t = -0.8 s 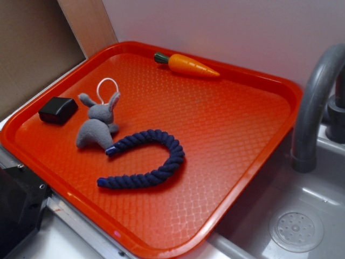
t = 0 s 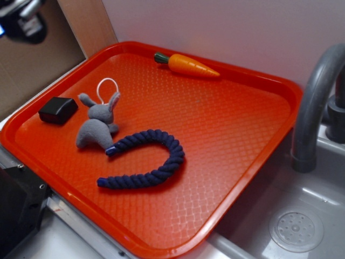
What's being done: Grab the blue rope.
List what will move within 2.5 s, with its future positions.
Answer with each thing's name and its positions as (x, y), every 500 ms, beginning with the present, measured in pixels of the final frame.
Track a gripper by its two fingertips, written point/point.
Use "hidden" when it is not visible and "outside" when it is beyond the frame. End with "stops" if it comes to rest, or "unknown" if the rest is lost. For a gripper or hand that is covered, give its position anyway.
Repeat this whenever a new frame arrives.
blue rope: (147, 160) (147, 160) (147, 160) (147, 161) (147, 162) (137, 155)
robot's right gripper: (5, 30)/(36, 34) (107, 83)/(147, 90) (151, 150)/(188, 170) (163, 174)/(196, 199) (166, 174)/(188, 192) (154, 143)/(171, 154)

